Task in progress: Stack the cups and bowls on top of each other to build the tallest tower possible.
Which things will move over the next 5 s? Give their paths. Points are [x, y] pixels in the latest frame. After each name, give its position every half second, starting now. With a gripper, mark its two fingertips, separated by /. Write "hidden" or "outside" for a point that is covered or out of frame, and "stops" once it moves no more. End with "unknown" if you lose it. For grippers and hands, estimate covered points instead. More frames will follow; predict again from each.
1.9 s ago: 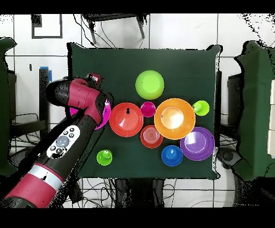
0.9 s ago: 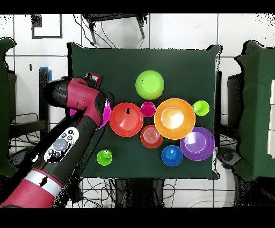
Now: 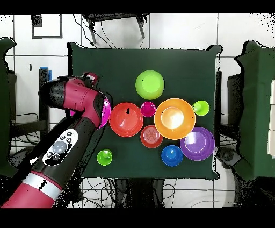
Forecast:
large magenta bowl: [90, 110] [90, 110] [91, 110] [90, 111] [90, 111] [93, 107] [101, 100] [110, 94] [121, 90] [129, 90] [138, 90]
gripper: [101, 79]/[99, 87] [99, 84]/[97, 92] [101, 89]/[99, 96] [98, 91]/[98, 93] [97, 91]/[96, 93] [101, 88]/[101, 89] [110, 82]/[110, 82] [121, 79]/[121, 79] [131, 79]/[131, 79] [138, 78]/[138, 78] [147, 76]/[147, 76]

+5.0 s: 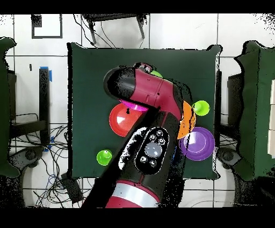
large magenta bowl: [137, 90] [141, 90] [144, 91] [147, 92] [149, 91] [147, 91] [146, 92] [145, 93] [137, 98] [128, 106] [124, 111]
large red bowl: [126, 120] [126, 120] [126, 120] [126, 120] [126, 120] [125, 120] [125, 121] [124, 121] [121, 126] [117, 134] [115, 140]
small pink cup: hidden [148, 109] [148, 109] [148, 109] [148, 109] [147, 111] [147, 112] [147, 114] [147, 119] [147, 124] [147, 124]
small green cup: [104, 157] [104, 157] [104, 157] [104, 157] [104, 157] [104, 157] [104, 157] [104, 157] [104, 157] [104, 158] [103, 163]
gripper: [147, 76]/[147, 76] [149, 76]/[149, 76] [152, 77]/[152, 77] [159, 79]/[159, 79] [162, 78]/[162, 78] [158, 75]/[158, 75] [155, 73]/[155, 73] [151, 72]/[151, 72] [145, 78]/[145, 78] [137, 90]/[137, 90] [133, 94]/[133, 94]

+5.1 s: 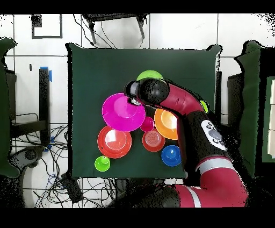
large magenta bowl: [124, 112] [131, 118] [164, 124] [174, 121] [174, 119] [175, 120] [179, 114] [174, 101] [168, 83] [164, 68] [161, 66]
gripper: [133, 95]/[133, 95] [142, 101]/[142, 101] [166, 104]/[166, 104] [178, 101]/[178, 101] [179, 99]/[179, 99] [183, 100]/[183, 100] [186, 93]/[186, 93] [181, 81]/[181, 81] [173, 60]/[173, 60] [169, 45]/[169, 45] [167, 44]/[167, 44]

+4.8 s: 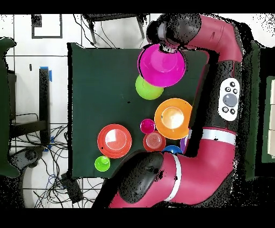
large magenta bowl: [162, 65] [159, 67] [157, 67] [156, 67] [153, 70] [157, 74] [159, 77] [156, 79] [151, 79] [150, 77] [149, 76]
gripper: [167, 43]/[167, 43] [164, 46]/[164, 46] [163, 45]/[163, 45] [161, 45]/[161, 45] [157, 48]/[157, 48] [159, 54]/[159, 54] [160, 55]/[160, 55] [157, 57]/[157, 57] [155, 58]/[155, 58] [154, 56]/[154, 56] [152, 55]/[152, 55]

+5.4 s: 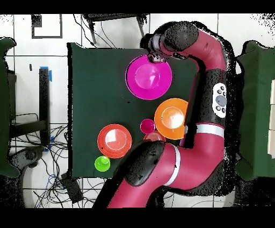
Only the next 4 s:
large magenta bowl: [149, 77] [146, 80] [141, 83] [139, 85] [139, 85] [143, 85] [147, 84] stops
gripper: [150, 56]/[150, 56] [147, 59]/[147, 59] [145, 63]/[145, 63] [145, 64]/[145, 64] [146, 65]/[146, 65] [154, 66]/[154, 66] [159, 66]/[159, 66] stops

